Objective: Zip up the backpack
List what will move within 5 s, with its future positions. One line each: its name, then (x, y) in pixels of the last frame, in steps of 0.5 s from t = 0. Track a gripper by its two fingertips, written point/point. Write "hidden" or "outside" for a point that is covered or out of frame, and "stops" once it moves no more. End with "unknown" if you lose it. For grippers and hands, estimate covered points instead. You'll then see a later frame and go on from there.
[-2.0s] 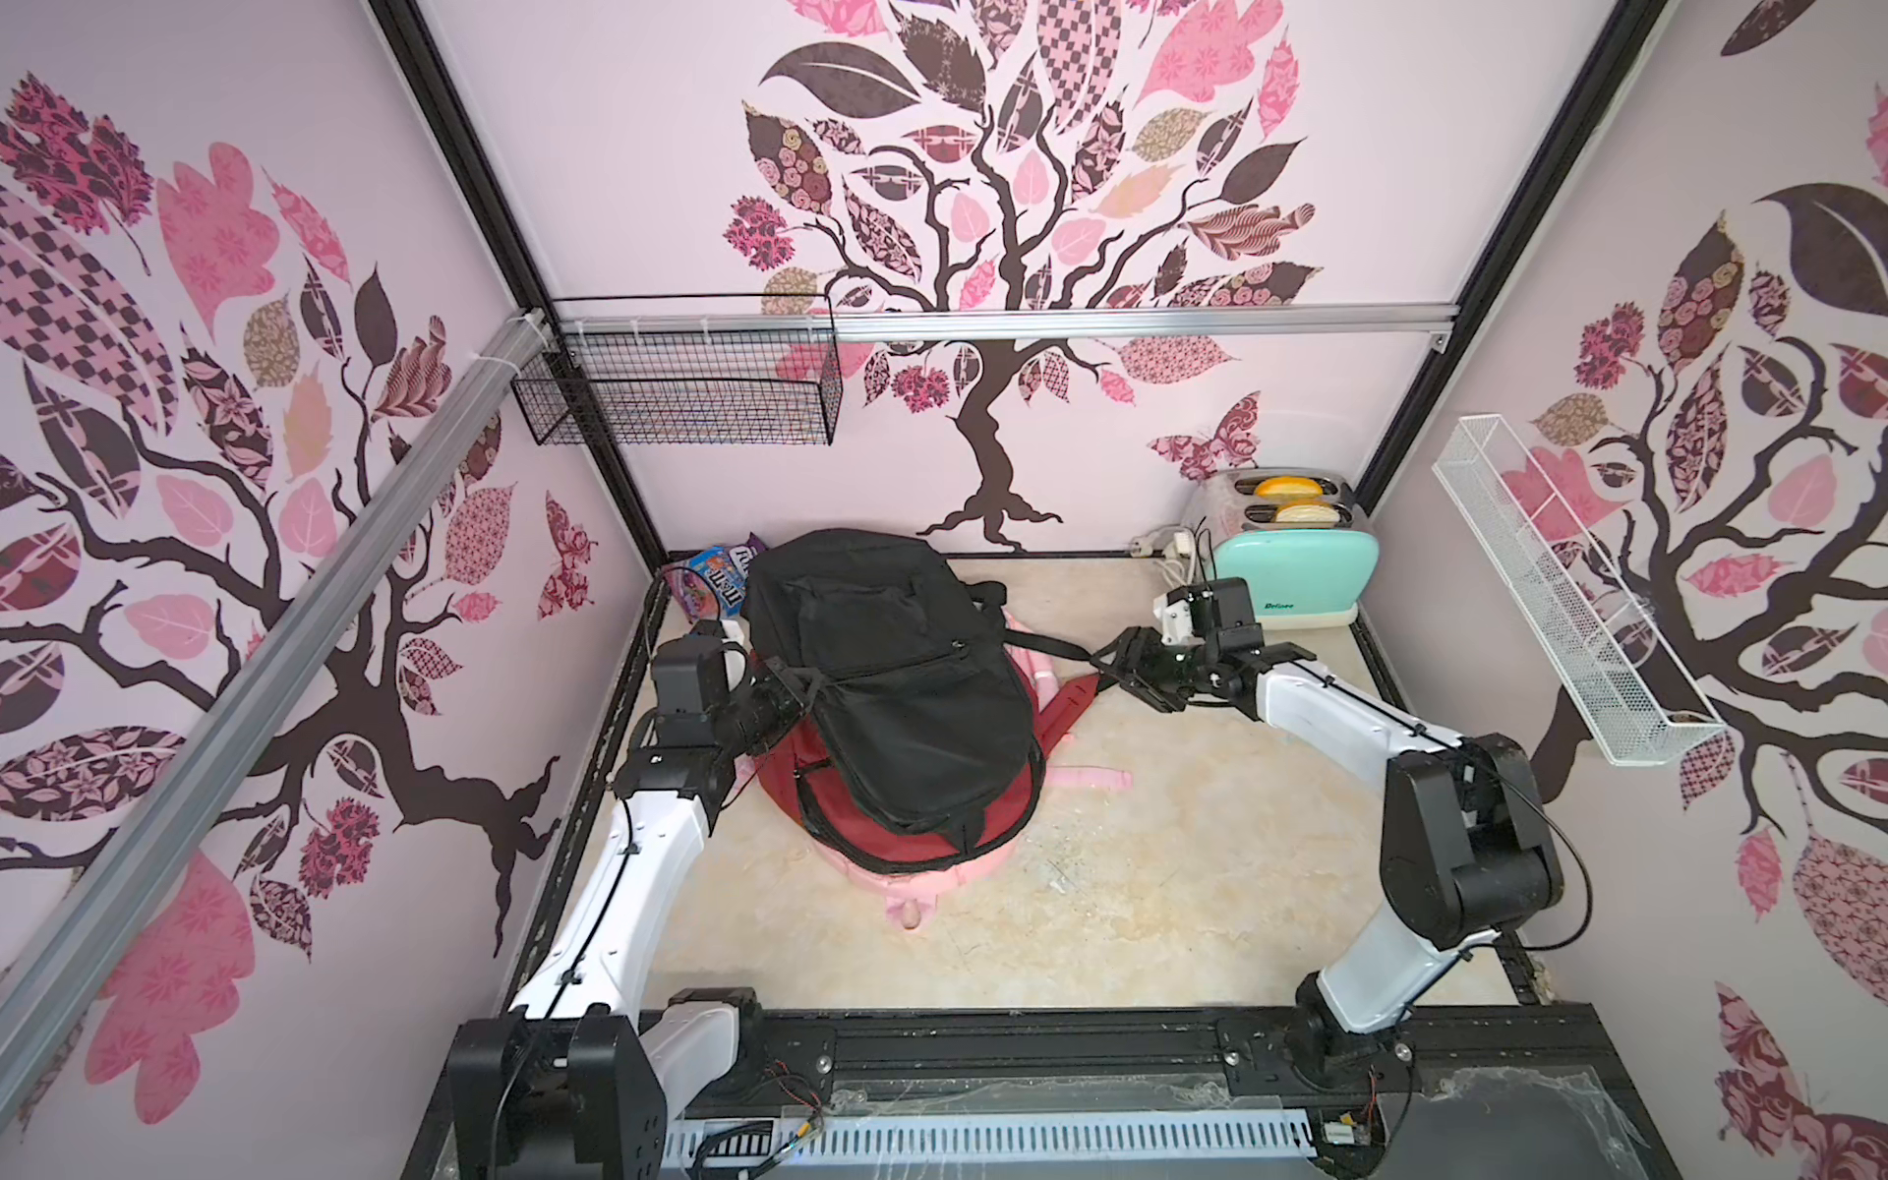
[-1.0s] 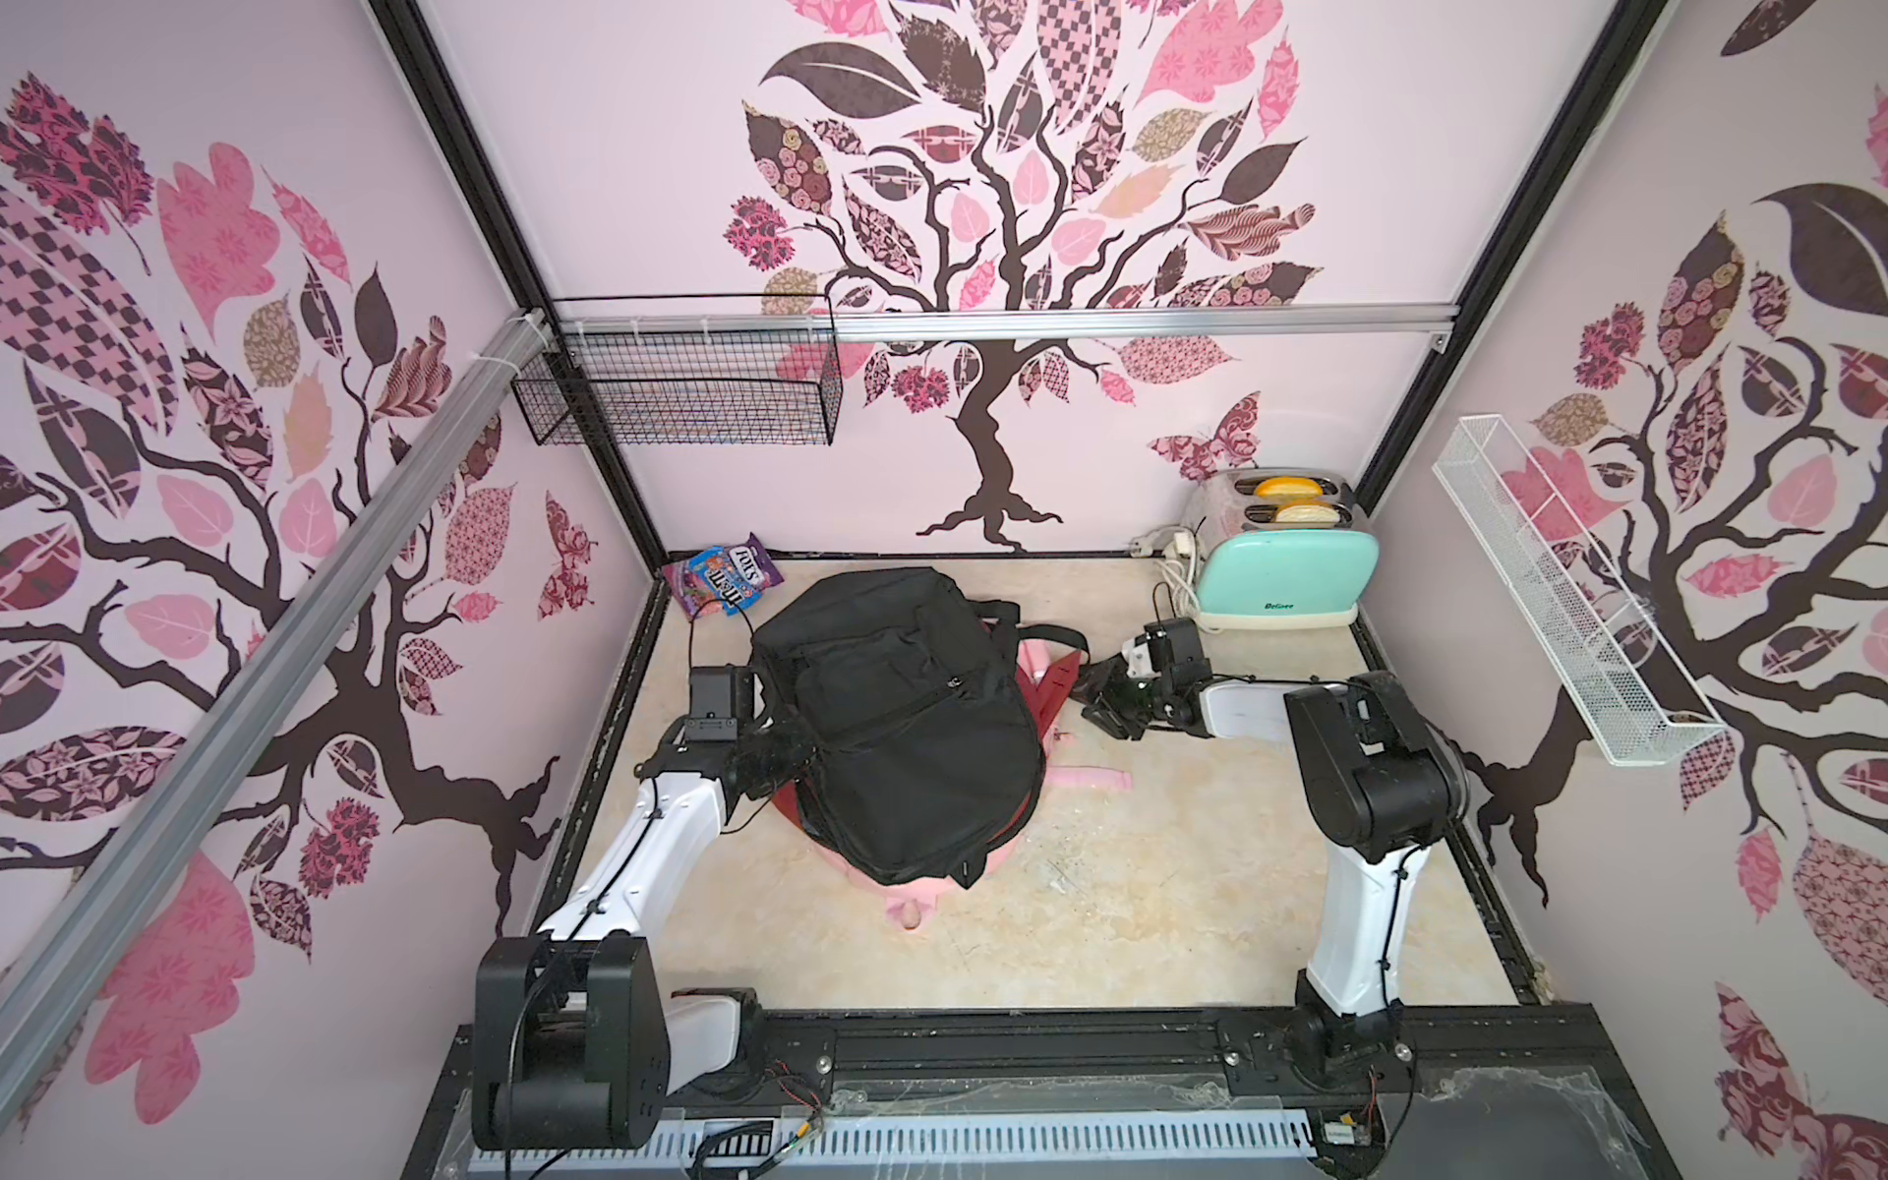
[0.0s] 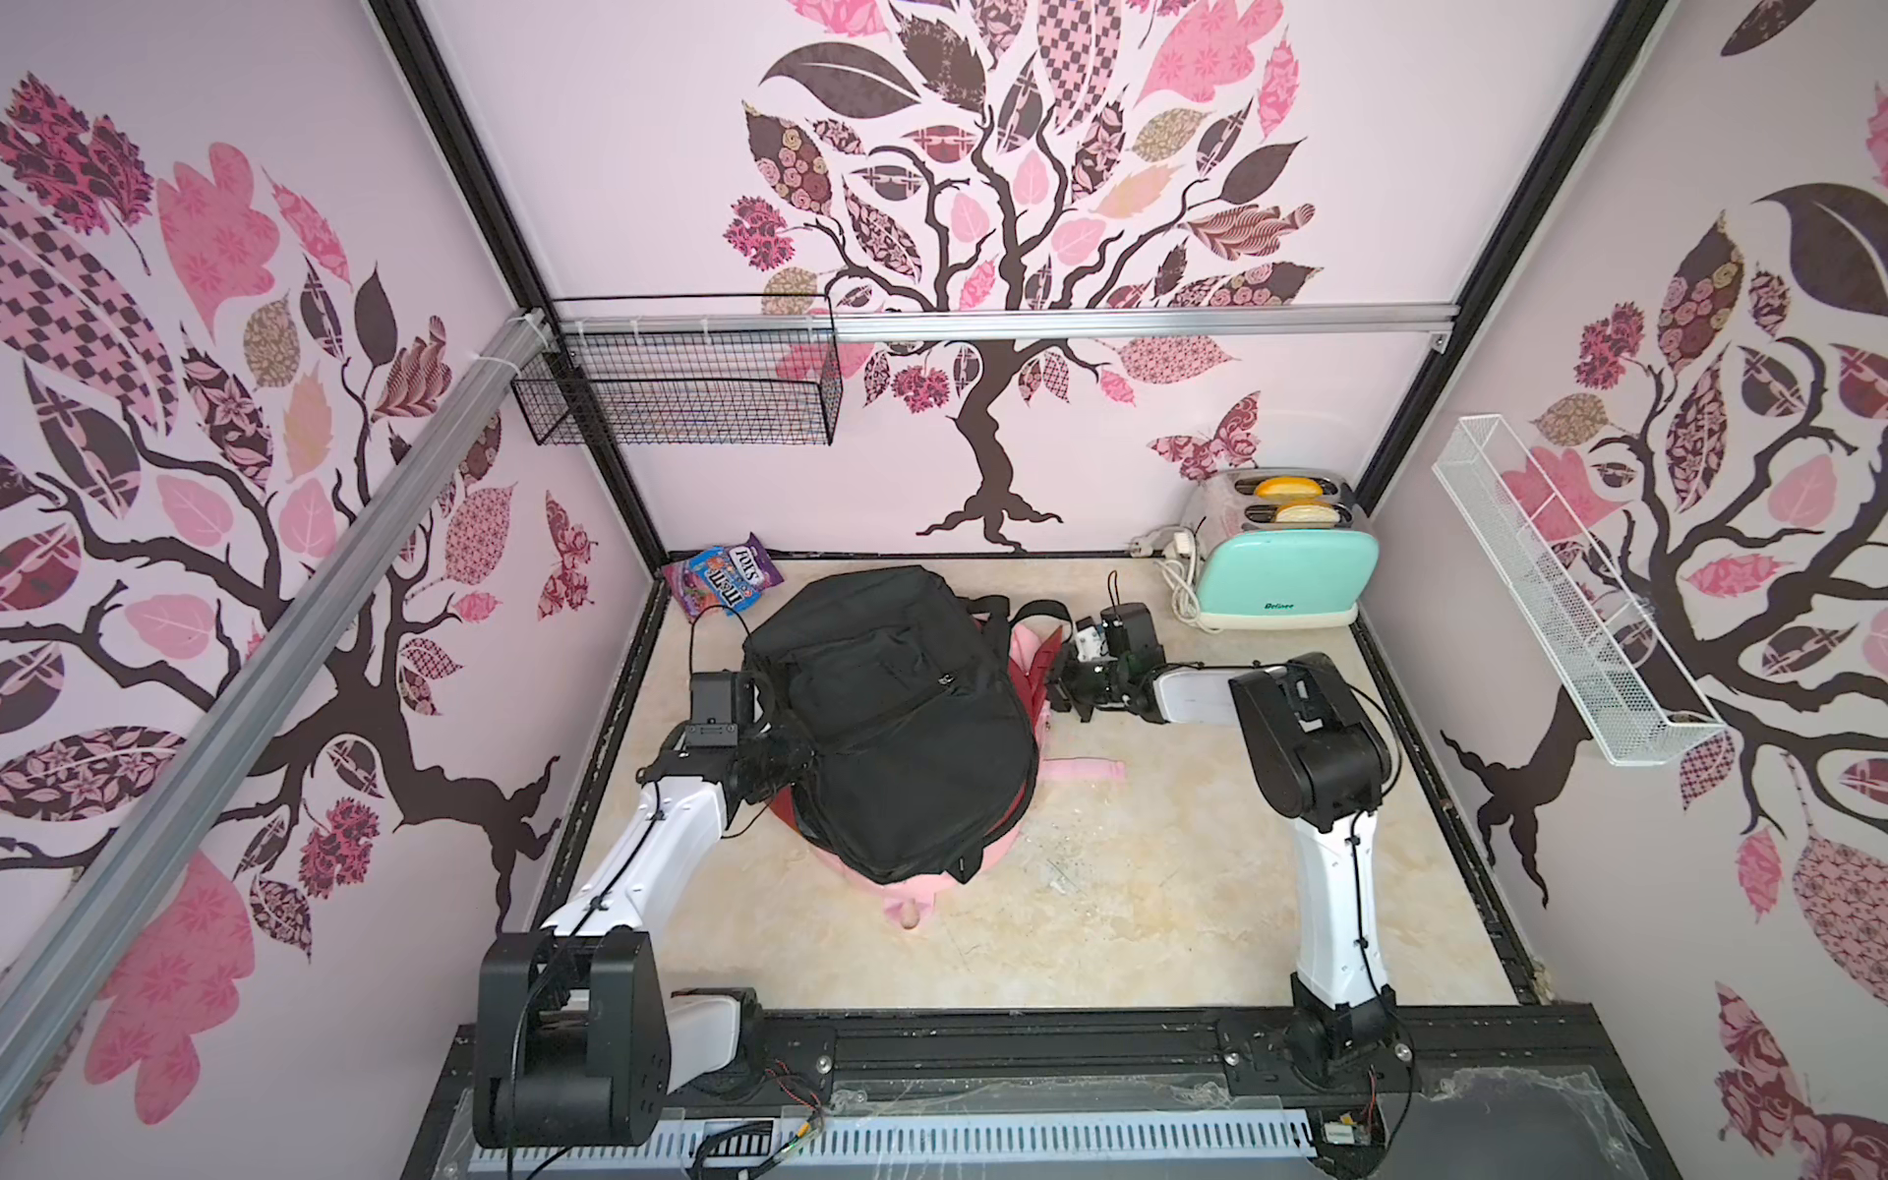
pink backpack: (915, 752) (941, 749) (991, 749) (1054, 731) (1141, 672) (1023, 631) (988, 598) (971, 567) (950, 670) (952, 748) (971, 747)
black backpack: (891, 720) (885, 726) (891, 735) (891, 745) (911, 751) (907, 757) (898, 754) (890, 750) (881, 744) (878, 740) (892, 728)
red backpack: (900, 740) (915, 735) (950, 735) (981, 735) (957, 747) (950, 752) (942, 752) (934, 752) stops
robot's left gripper: (806, 749)/(810, 746) (814, 761)/(818, 757) (817, 782)/(836, 761) (811, 778)/(833, 753) (813, 780)/(835, 754) (811, 780)/(836, 752) (806, 780)/(830, 753) (819, 776)/(824, 771) (811, 779)/(816, 773) (815, 780)/(828, 766) (820, 734)/(843, 713)
robot's right gripper: (1014, 687)/(1015, 688) (1025, 668)/(1027, 668) (1041, 647)/(1043, 648) (1086, 631)/(1088, 631) (1114, 580)/(1116, 580) (1040, 506)/(1040, 508) (1054, 594)/(1054, 595) (968, 445)/(967, 446) (1011, 634)/(1010, 636) (1053, 665)/(1054, 666) (1087, 713)/(1088, 714)

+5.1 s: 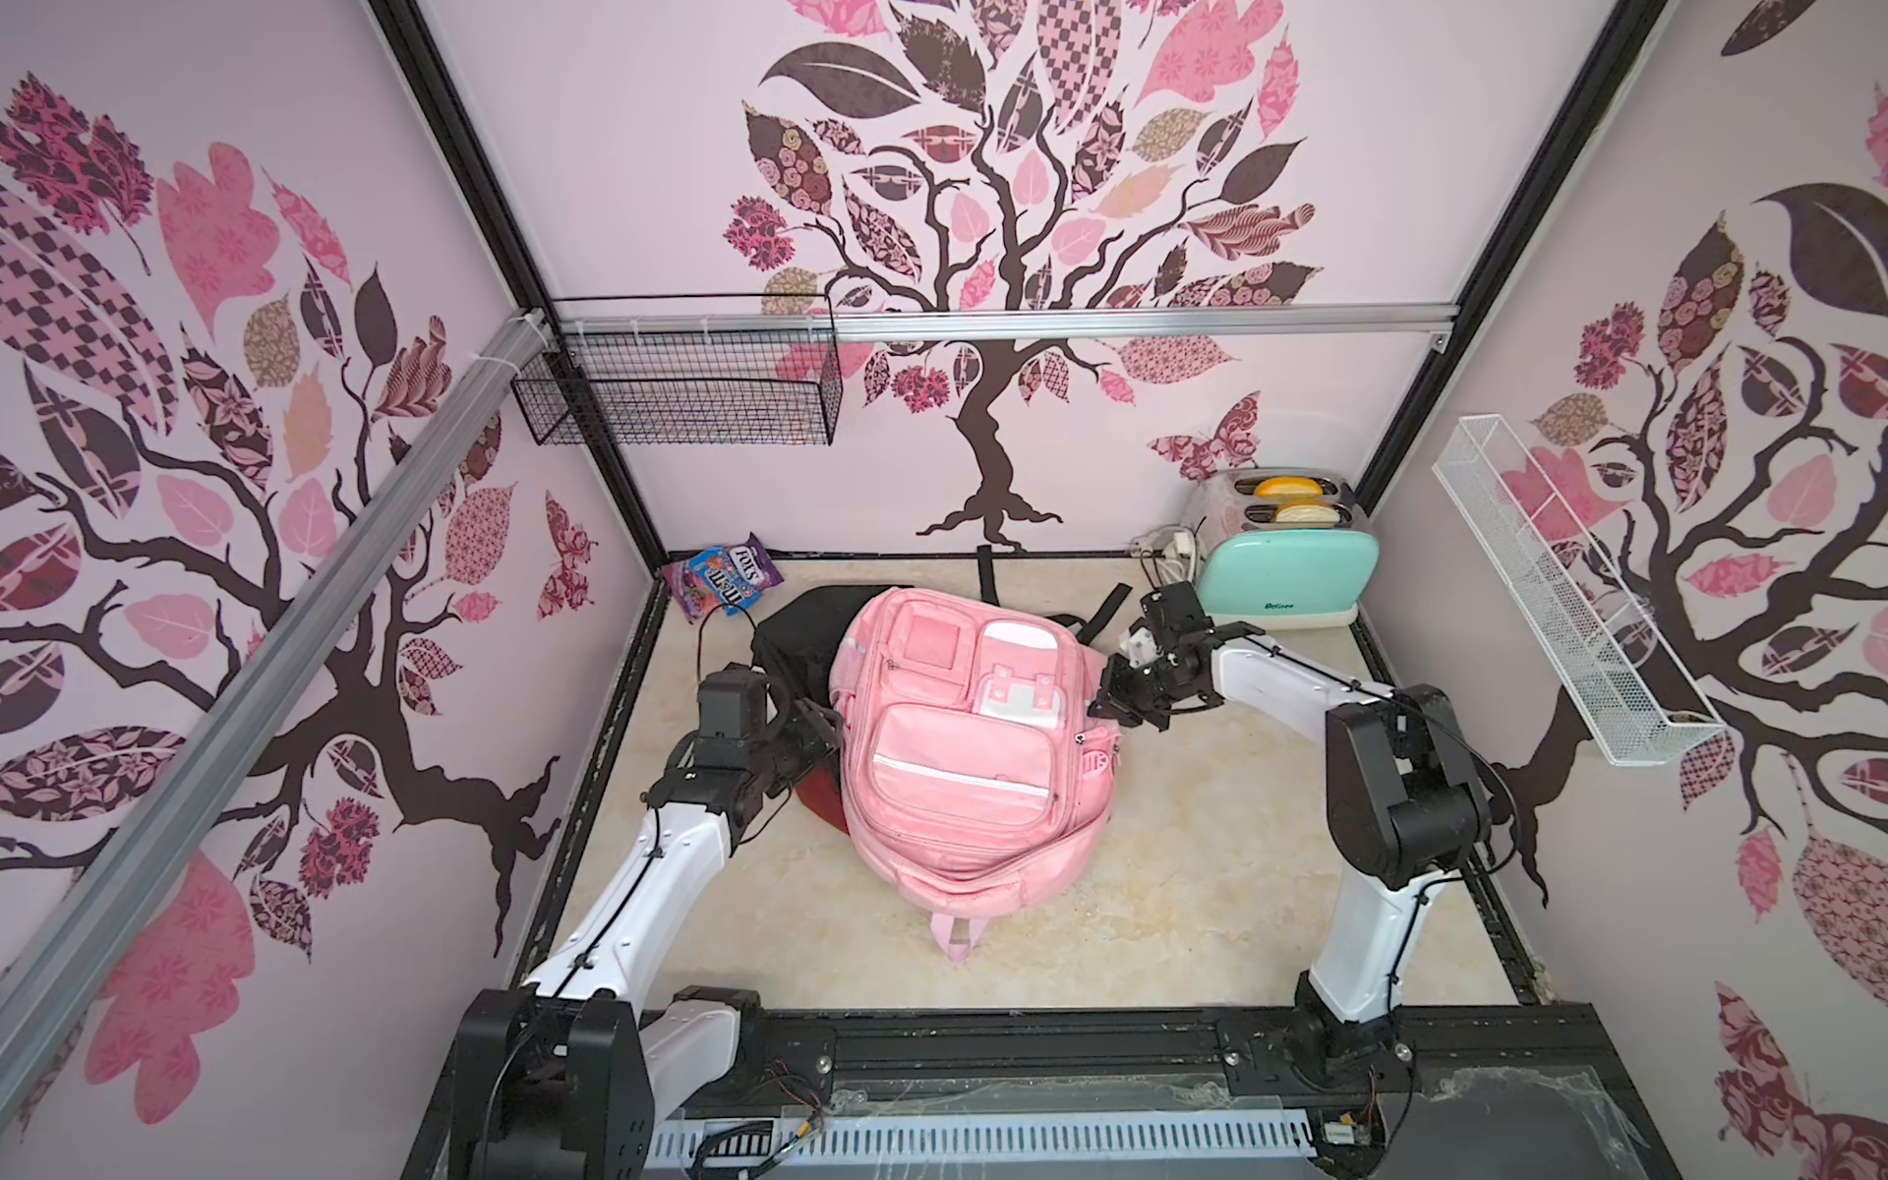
robot's left gripper: (817, 737)/(841, 716) (807, 679)/(836, 659) (832, 719)/(862, 698) (859, 715)/(861, 713) (855, 715)/(859, 713) (854, 773)/(856, 771) (861, 759)/(864, 757) (869, 749)/(871, 747) (876, 737)/(877, 735) stops
robot's right gripper: (1087, 714)/(1089, 715) (1090, 714)/(1091, 715) (1088, 714)/(1089, 715) (1090, 713)/(1091, 714) (1086, 661)/(1088, 662) (1058, 683)/(1064, 685) (1069, 630)/(1105, 635) (910, 681)/(936, 675) (886, 659)/(913, 651) (878, 682)/(907, 673) (886, 675)/(895, 673)

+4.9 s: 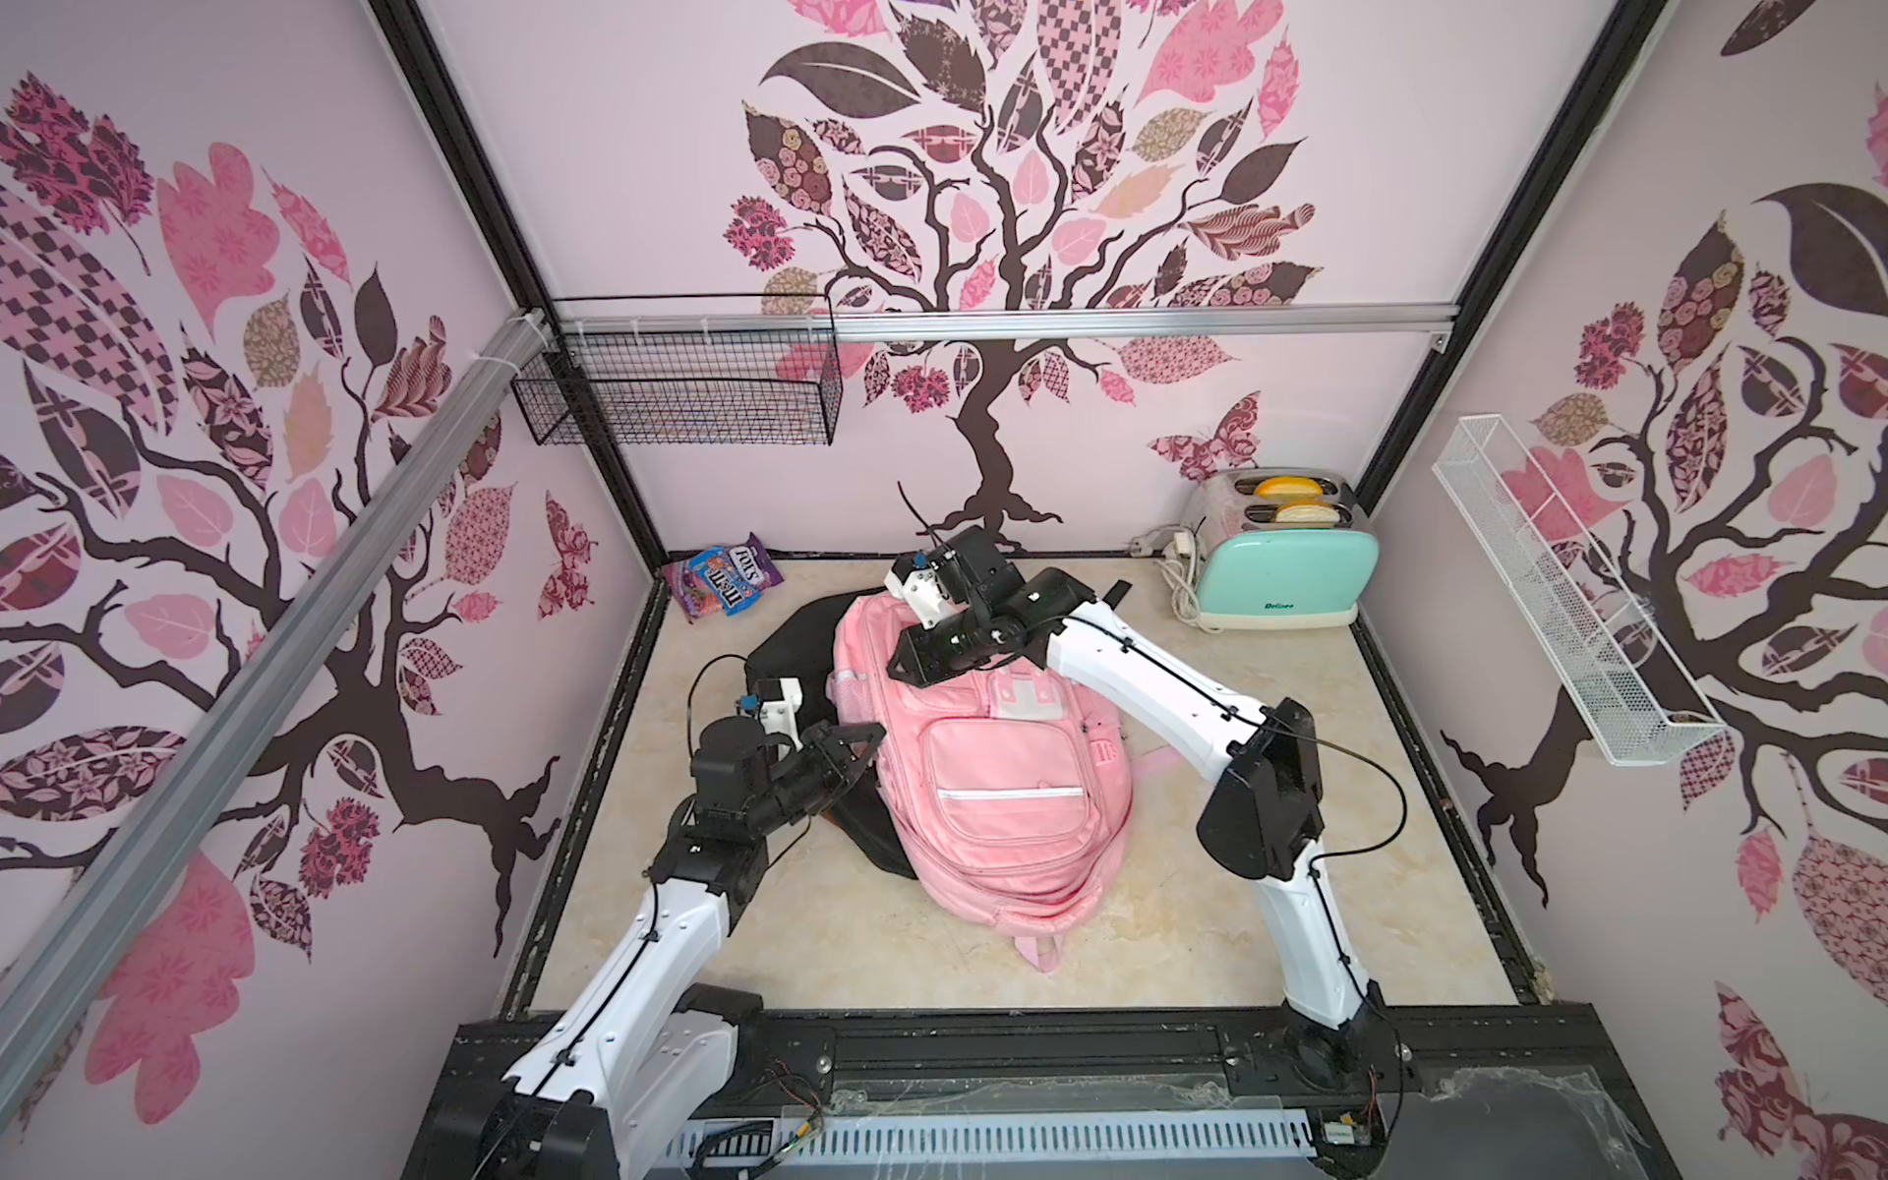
pink backpack: (985, 758) (985, 761) (985, 761) (983, 763) (982, 764) (982, 764) (982, 764) (982, 767) (979, 767) (982, 764) (894, 714)
robot's left gripper: (881, 733)/(883, 731) (878, 741)/(880, 739) (875, 746)/(877, 743) (873, 748)/(875, 746) (872, 749)/(874, 747) (872, 750)/(874, 747) (871, 750)/(873, 748) (869, 751)/(872, 749) (865, 757)/(868, 755) (867, 747)/(869, 745) (802, 592)/(804, 590)
robot's right gripper: (885, 676)/(897, 672) (893, 679)/(898, 678) (909, 682)/(912, 682) (915, 688)/(918, 688) (928, 693)/(930, 693) (944, 696)/(946, 696) (959, 694)/(961, 693) (960, 657)/(1008, 663) (1072, 674)/(1122, 696) (1083, 689)/(1085, 689) (1033, 723)/(1038, 724)

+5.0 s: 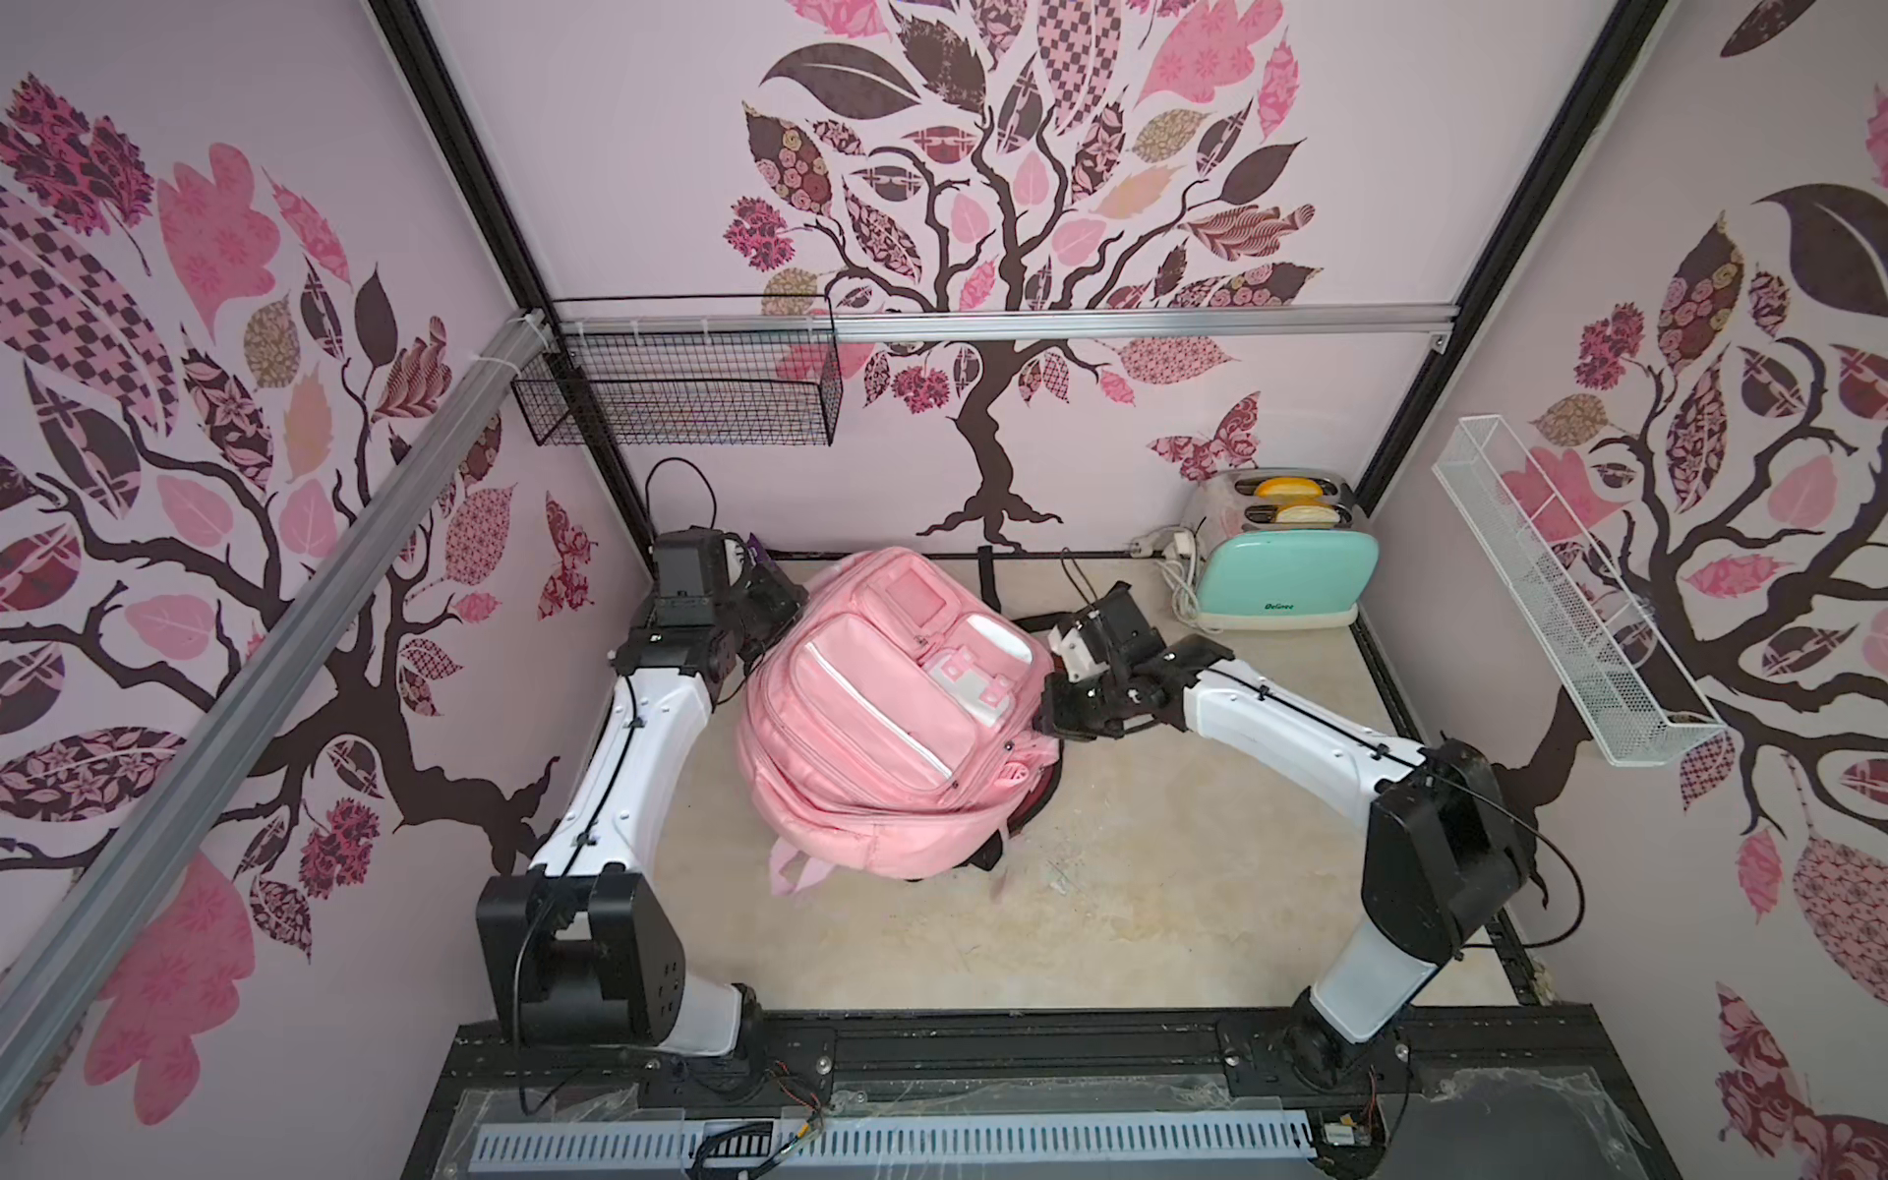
pink backpack: (894, 714) (891, 761) (891, 761) (891, 761) (894, 761) (897, 758) (912, 740) (947, 689) (959, 704) stops
black backpack: (894, 737) (894, 737) (894, 737) (894, 737) (894, 737) (894, 737) (915, 729) (934, 715) stops
red backpack: (923, 737) (923, 737) (923, 737) (923, 737) (923, 737) (923, 737) (935, 729) (952, 715) (959, 708) (959, 708) hidden
robot's left gripper: (802, 592)/(804, 590) (766, 647)/(806, 614) (724, 770)/(776, 727) (751, 872)/(800, 822) (749, 913)/(797, 857) (788, 920)/(816, 883) (807, 858)/(810, 853) (806, 731)/(810, 726) (815, 704)/(820, 700) (781, 705)/(824, 677) (832, 770)/(834, 769)
robot's right gripper: (1033, 723)/(1038, 724) (1029, 694)/(1086, 714) (1030, 642)/(1084, 666) (1011, 641)/(1061, 664) (999, 649)/(1049, 669) (995, 658)/(1031, 672) (1040, 669)/(1043, 671) (1097, 654)/(1102, 656) (1095, 731)/(1109, 739) (1106, 711)/(1153, 739) (1090, 727)/(1094, 729)

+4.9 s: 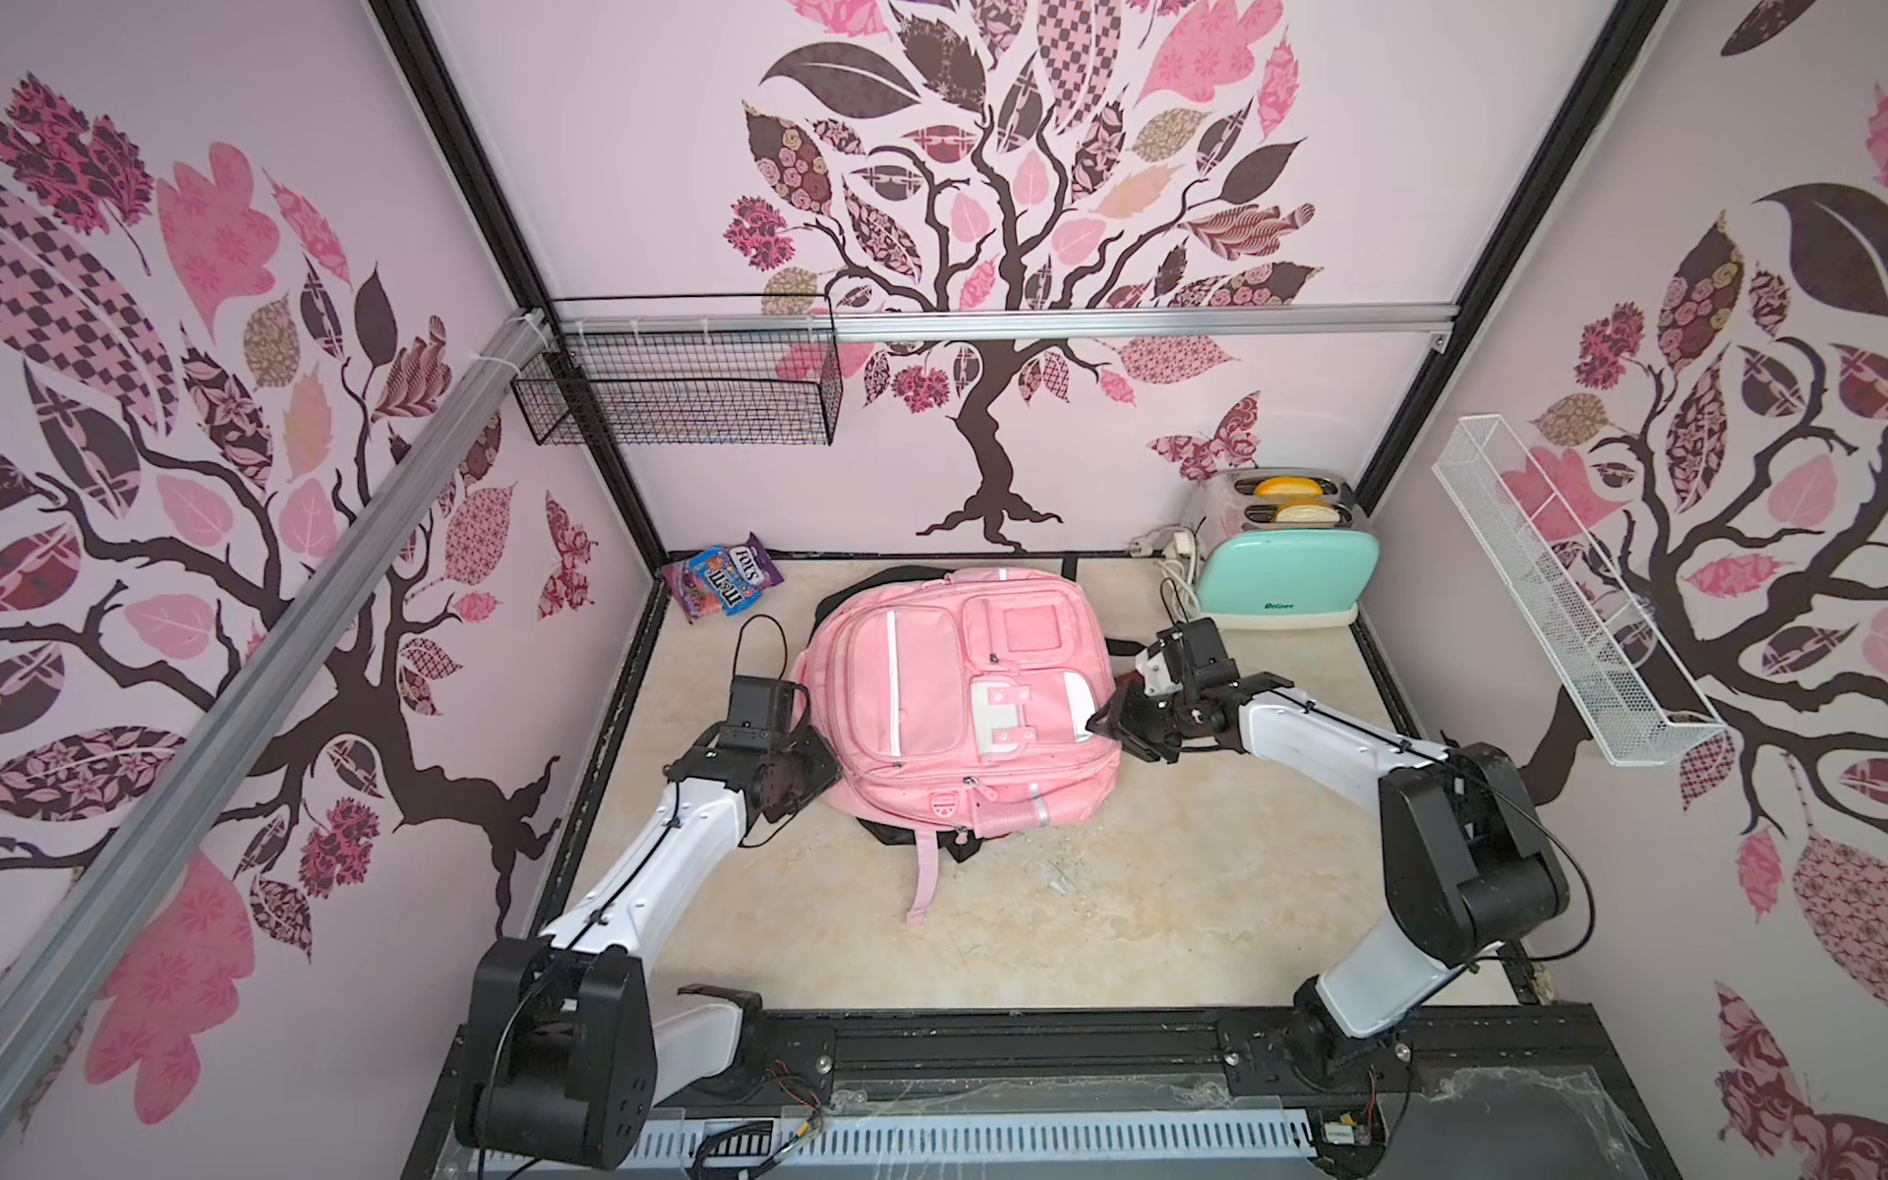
pink backpack: (956, 702) (968, 696) (976, 698) (978, 699) (970, 694) (968, 686) (968, 679) (966, 674) stops
robot's left gripper: (818, 777)/(837, 763) (837, 720)/(839, 719) (831, 724)/(872, 691) (837, 773)/(900, 743) (901, 824)/(936, 818) (906, 826)/(958, 831) (925, 811)/(957, 815) (929, 797)/(963, 805) (915, 790)/(952, 797) (924, 776)/(940, 779) (943, 790)/(947, 791)
robot's right gripper: (1085, 726)/(1103, 739) (1098, 722)/(1101, 724) (1086, 741)/(1138, 772) (1079, 773)/(1125, 812) (1089, 770)/(1092, 773) (1091, 744)/(1095, 749) (1092, 731)/(1096, 737) (1088, 715)/(1092, 721) (1084, 691)/(1087, 698) stops

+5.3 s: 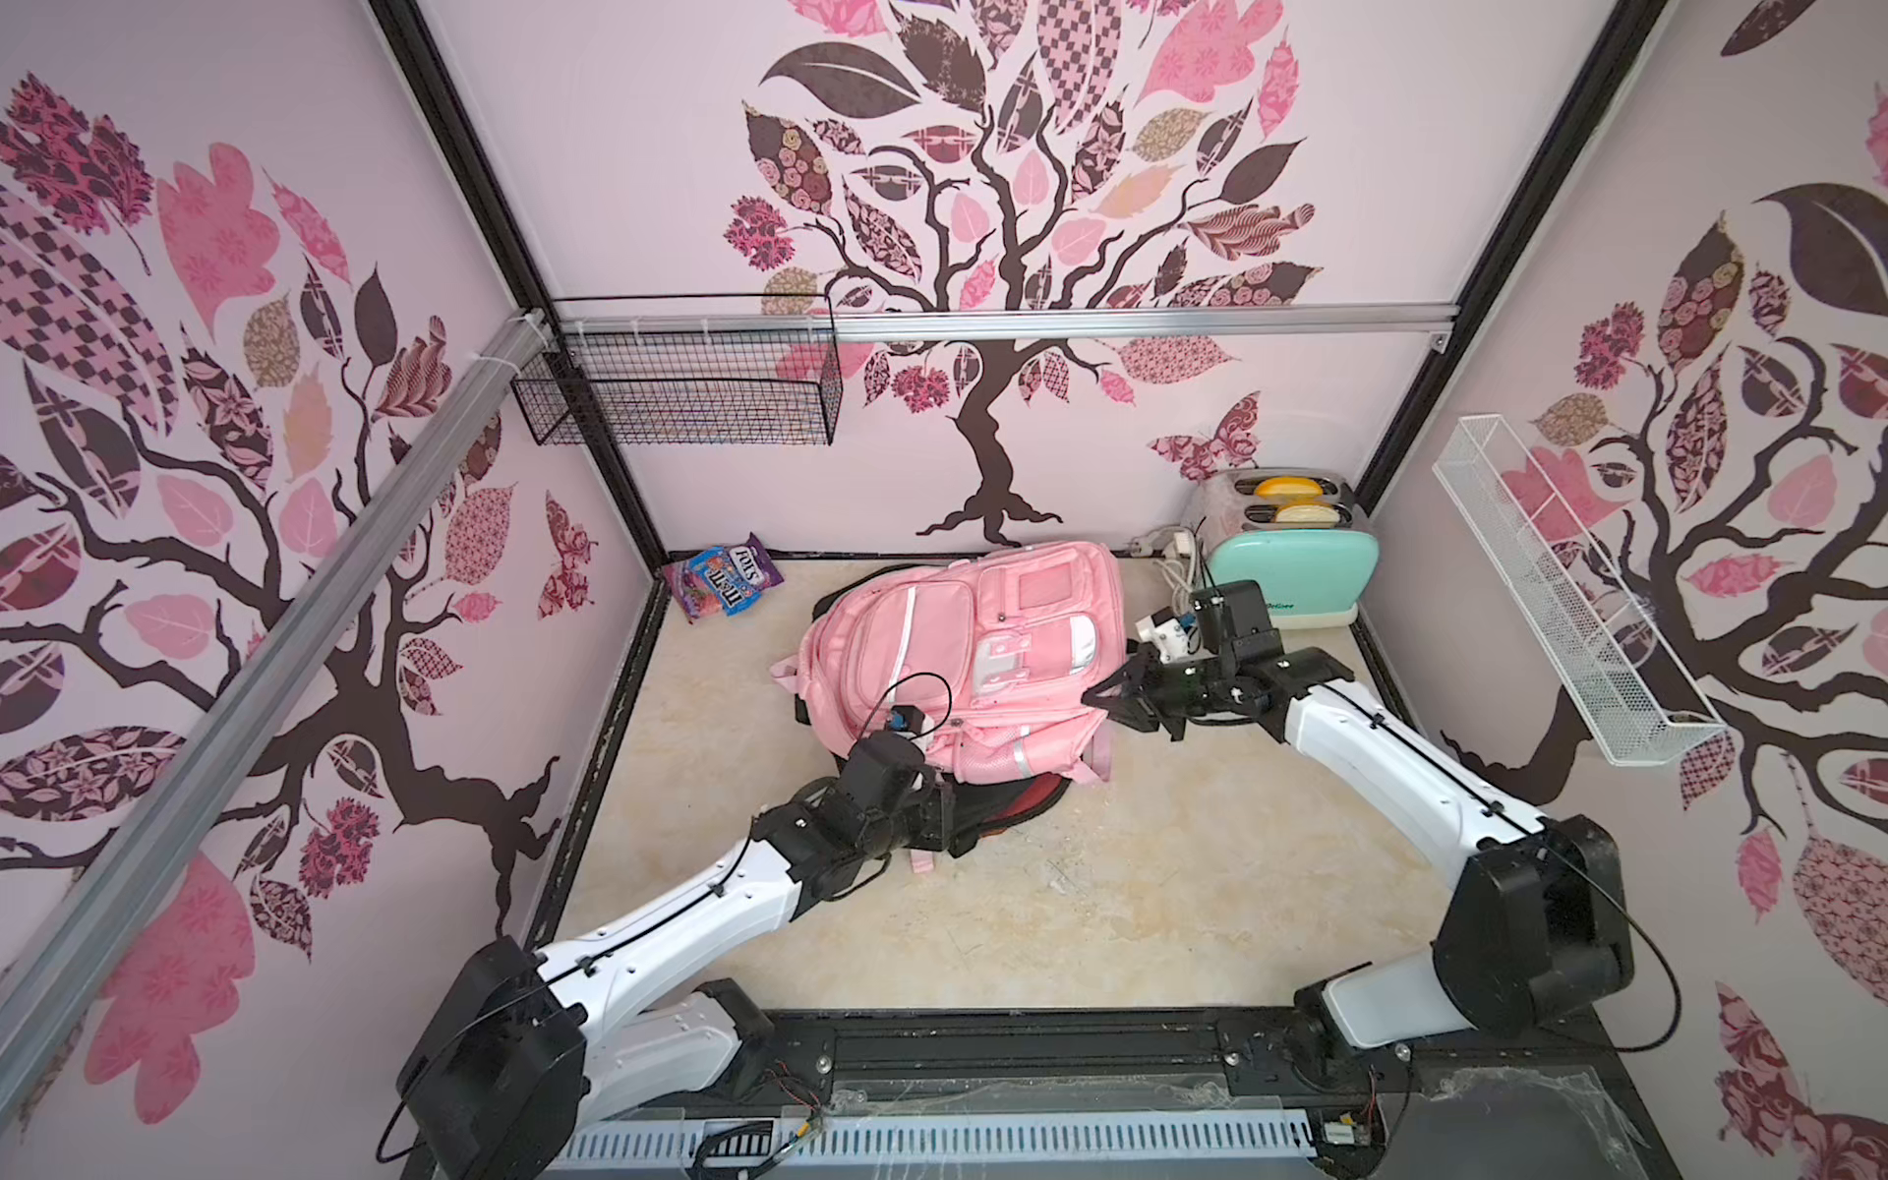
robot's left gripper: (948, 800)/(950, 800) (955, 811)/(957, 811) (938, 810)/(941, 809) (916, 814)/(953, 808) (927, 796)/(948, 793) (934, 783)/(936, 783) (924, 785)/(941, 783) (936, 784)/(949, 783) (900, 772)/(928, 769) stops

